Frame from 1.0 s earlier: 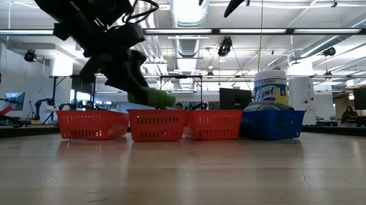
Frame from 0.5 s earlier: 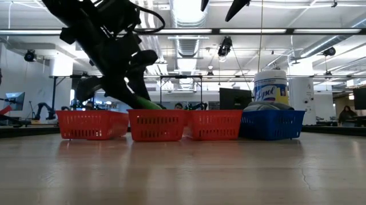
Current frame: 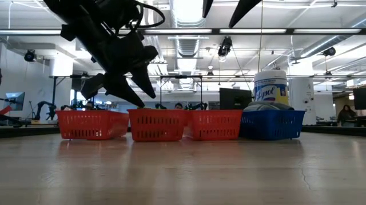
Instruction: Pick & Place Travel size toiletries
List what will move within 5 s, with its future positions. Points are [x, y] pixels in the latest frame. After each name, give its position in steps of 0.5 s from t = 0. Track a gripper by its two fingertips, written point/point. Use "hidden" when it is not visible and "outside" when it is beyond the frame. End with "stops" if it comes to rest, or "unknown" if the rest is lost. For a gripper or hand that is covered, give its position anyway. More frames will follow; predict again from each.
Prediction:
robot's left gripper: [153, 96]/[144, 104] [136, 47]/[129, 43] [94, 27]/[86, 11] [95, 29]/[89, 15] [96, 9]/outside [78, 10]/outside [92, 59]/[86, 49] [91, 62]/[86, 53] [91, 59]/[85, 49] stops
robot's right gripper: [206, 19]/[230, 29] outside/[196, 1] outside/[149, 9] [184, 21]/[189, 31] [223, 20]/[225, 25] [253, 32]/[255, 34] [262, 65]/[263, 66] [273, 96]/[275, 97] [290, 122]/[293, 123] [293, 127]/[297, 128] [287, 110]/[292, 110]

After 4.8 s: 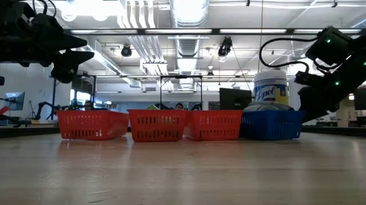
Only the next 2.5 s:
robot's right gripper: [292, 125]/[296, 125] [282, 94]/[288, 96] [287, 40]/[281, 49] [304, 31]/[294, 38] [301, 33]/[295, 39] [300, 35]/[297, 38]

